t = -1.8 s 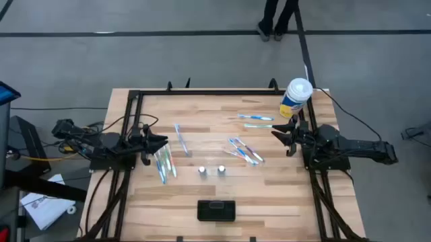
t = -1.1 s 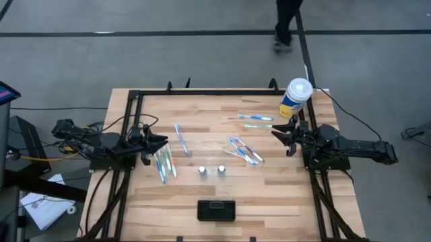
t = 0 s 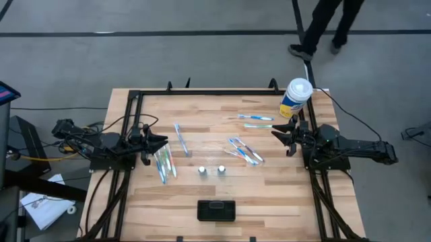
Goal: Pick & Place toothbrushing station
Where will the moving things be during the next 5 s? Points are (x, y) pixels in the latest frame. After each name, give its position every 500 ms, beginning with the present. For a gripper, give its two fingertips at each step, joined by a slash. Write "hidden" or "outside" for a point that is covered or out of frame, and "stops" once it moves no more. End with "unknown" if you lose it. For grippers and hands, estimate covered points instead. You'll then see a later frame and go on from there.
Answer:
robot's left gripper: (168, 138)/(168, 142) (168, 138)/(168, 141) (168, 137)/(168, 140) (166, 132)/(165, 135) (171, 136)/(170, 138) (173, 134)/(173, 135) (172, 129)/(172, 130) (198, 146)/(198, 151) (196, 151)/(196, 160) (196, 161)/(196, 170) (201, 164)/(201, 172)
robot's right gripper: (271, 131)/(272, 126) (271, 131)/(272, 126) (271, 131)/(272, 126) (271, 131)/(272, 126) (272, 130)/(273, 125) (283, 121)/(282, 118) (279, 123)/(277, 120) (243, 112)/(245, 108) (243, 108)/(244, 104) (237, 114)/(239, 109) (236, 114)/(237, 110)

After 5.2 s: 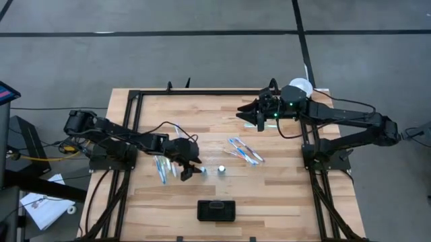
small blue mouthwash bottle with white cap: (203, 172) (204, 167) (205, 162) (206, 162) (209, 179) (212, 196) (215, 210) (211, 211) stops
robot's left gripper: (202, 164)/(202, 172) (204, 166)/(204, 174) (204, 168)/(205, 171) (204, 151)/(205, 154) (210, 178)/(209, 181) (215, 198)/(214, 201) (216, 203)/(216, 207) (212, 205)/(212, 209) (215, 202)/(215, 206) (215, 203)/(215, 207) (212, 204)/(212, 208)

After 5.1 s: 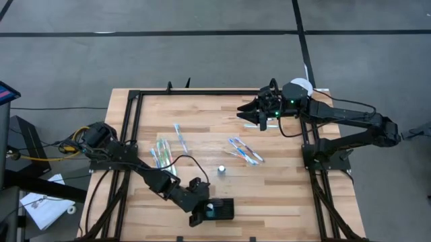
small blue mouthwash bottle with white cap: (210, 212) (212, 212) (214, 212) (212, 208) (215, 205) (213, 206) (213, 207) (212, 208) (214, 207) (216, 205) (219, 205)
robot's left gripper: (212, 204)/(212, 208) (216, 204)/(216, 208) (214, 207)/(214, 210) (212, 204)/(212, 208) (216, 200)/(217, 204) (214, 201)/(214, 205) (214, 205)/(213, 208) (212, 208)/(211, 212) (215, 204)/(213, 207) (218, 198)/(214, 209) (219, 195)/(217, 205)

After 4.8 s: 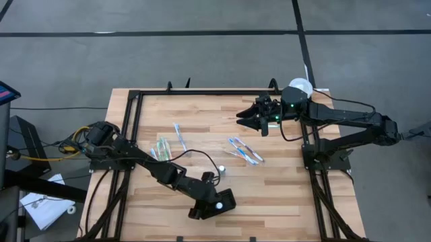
small blue mouthwash bottle with white cap: (222, 171) (222, 171) (222, 171) (222, 171) (222, 171) (221, 170) (221, 169) (222, 168) (220, 166) (213, 164) (212, 173)
robot's left gripper: (218, 198)/(215, 209) (218, 168)/(219, 180) (192, 132)/(195, 143) (194, 140)/(196, 150) (193, 145)/(196, 155) (194, 145)/(196, 154) (194, 145)/(196, 155) (194, 146)/(196, 155) (194, 145)/(196, 154) stops
robot's right gripper: (236, 121)/(236, 116) (236, 115)/(236, 109) (233, 152)/(235, 146) (218, 165)/(219, 159) (218, 170)/(219, 163) (216, 170)/(217, 164) (214, 168)/(215, 164) (221, 171)/(223, 165) (219, 167)/(221, 162) (214, 160)/(214, 158) (205, 166)/(204, 164)

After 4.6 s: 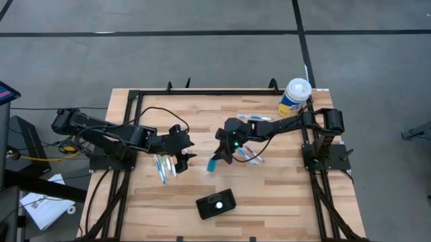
small blue mouthwash bottle with white cap: (219, 205) (219, 205) (219, 205) (219, 205) (219, 205) (221, 204) (219, 198) (217, 194) (219, 197) (218, 194) (218, 192)
small blue mouthwash bottle with white cap: (212, 164) (212, 175) (212, 186) (213, 190) (214, 199) (212, 199) (209, 195) (208, 191) (212, 197) (211, 194) (209, 192)
black toothbrush caddy: (215, 204) (215, 204) (215, 204) (215, 204) (215, 204) (215, 203) (213, 200) (211, 196) stops
robot's right gripper: (211, 159)/(211, 157) (205, 169)/(204, 167) (211, 181)/(210, 178) (209, 186)/(208, 183) (214, 195)/(212, 192) (209, 197)/(208, 194) (207, 192)/(207, 190) (203, 183)/(203, 180) (210, 193)/(210, 190) (208, 190)/(208, 186) (207, 189)/(208, 185)

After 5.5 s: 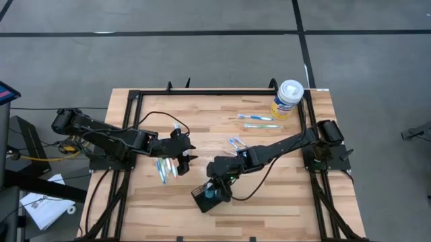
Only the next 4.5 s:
robot's left gripper: (196, 148)/(198, 156) (196, 148)/(198, 156) (193, 150)/(195, 158) (194, 150)/(196, 157) (202, 130)/(204, 138) (176, 107)/(179, 116) (173, 110)/(175, 118) (173, 107)/(176, 115) (172, 103)/(176, 111) (171, 103)/(176, 109)
robot's right gripper: (208, 188)/(208, 185) (208, 187)/(208, 183) (208, 190)/(208, 181) (202, 185)/(203, 174) (192, 159)/(192, 150) (199, 125)/(202, 117) (206, 113)/(211, 106) (237, 117)/(243, 111) (250, 126)/(256, 122) (257, 131)/(260, 126)

